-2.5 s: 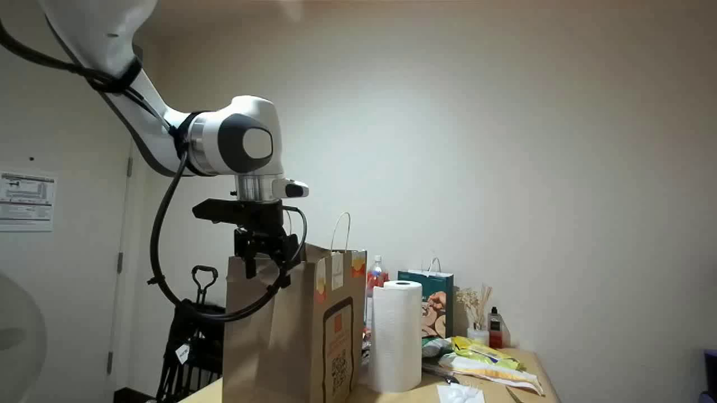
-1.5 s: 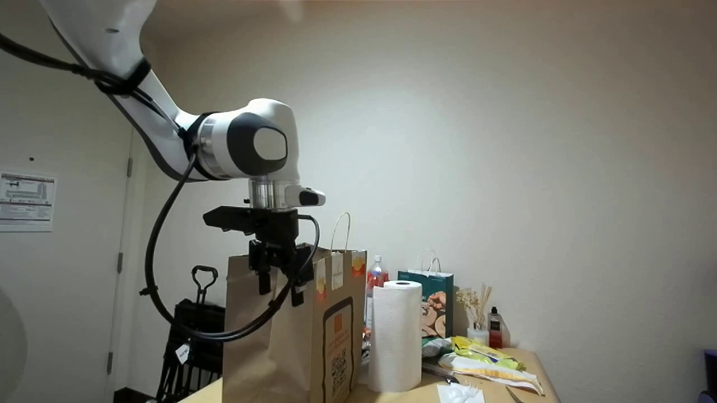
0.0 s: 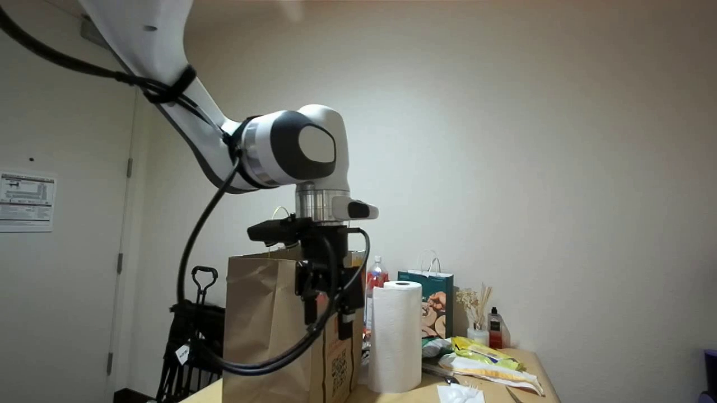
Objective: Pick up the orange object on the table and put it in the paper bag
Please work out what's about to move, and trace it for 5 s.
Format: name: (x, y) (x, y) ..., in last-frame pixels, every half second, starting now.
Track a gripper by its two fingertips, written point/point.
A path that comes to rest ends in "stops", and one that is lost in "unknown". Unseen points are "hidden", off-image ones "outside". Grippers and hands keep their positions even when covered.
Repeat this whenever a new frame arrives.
gripper: (345, 337)/(314, 324) (382, 346)/(346, 333) (385, 342)/(350, 327) (420, 343)/(383, 329) (426, 344)/(389, 331) (428, 356)/(393, 339) (464, 389)/(427, 367) (470, 396)/(433, 374) outside/(443, 386) outside/(451, 385) outside/(449, 387)

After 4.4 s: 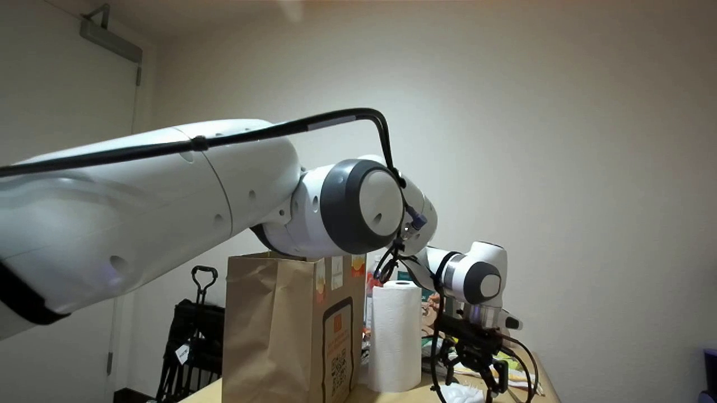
gripper: outside/(451, 386) outside/(451, 385) outside/(447, 400) outside/(452, 388) outside/(464, 388) outside/(469, 399) outside outside outside outside outside

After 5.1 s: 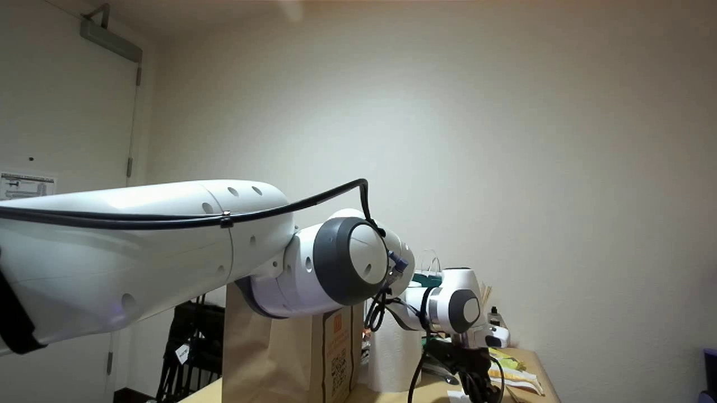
gripper: outside outside outside/(473, 397) outside outside outside outside outside outside outside outside/(467, 402)

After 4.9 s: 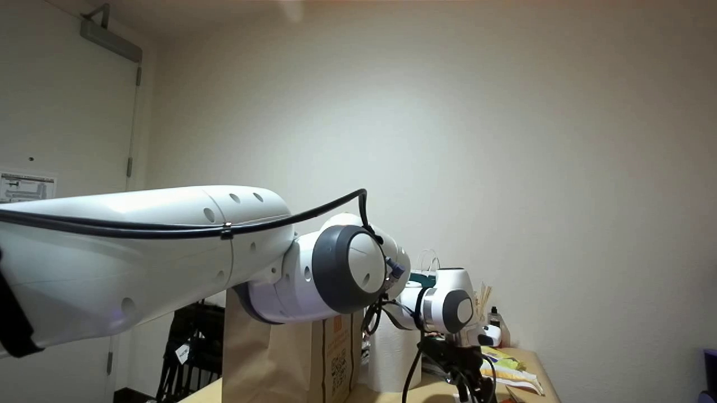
long flat orange packet: hidden hidden hidden (493, 402) (491, 401) (484, 366) (481, 367) (471, 374) (462, 381) (454, 387) (452, 388)
gripper: outside/(466, 402) outside/(477, 402) outside outside outside (477, 373)/(475, 371) (473, 374)/(470, 372) (458, 378)/(456, 376) (454, 390)/(452, 388) (444, 395)/(442, 392) (441, 394)/(439, 391)

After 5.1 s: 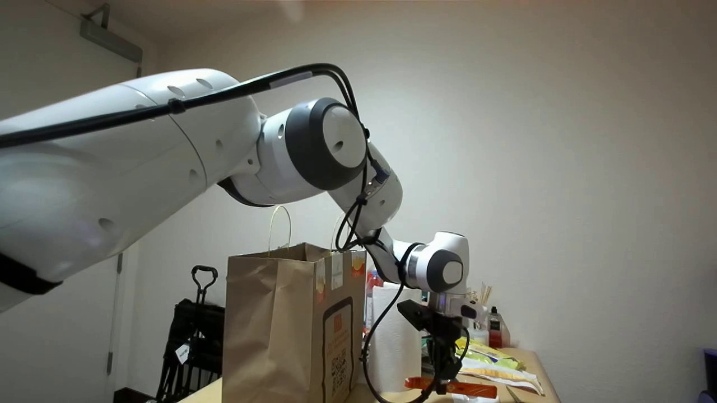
gripper: (441, 393)/(439, 391) (443, 395)/(437, 388) (448, 398)/(434, 381) (449, 402)/(433, 381) outside/(434, 402) outside outside outside outside outside outside

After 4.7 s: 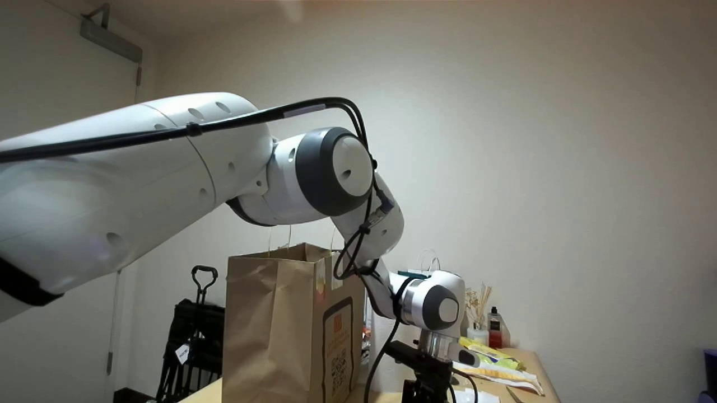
long flat orange packet: hidden hidden hidden (432, 391) (429, 380) (425, 344) (423, 319) (414, 298) (385, 266) (369, 249) (360, 240)
gripper: outside outside outside outside outside (406, 355)/(406, 354) (407, 328)/(407, 328) (401, 317)/(401, 317) (364, 270)/(363, 270) (361, 270)/(361, 270) (341, 242)/(340, 242)

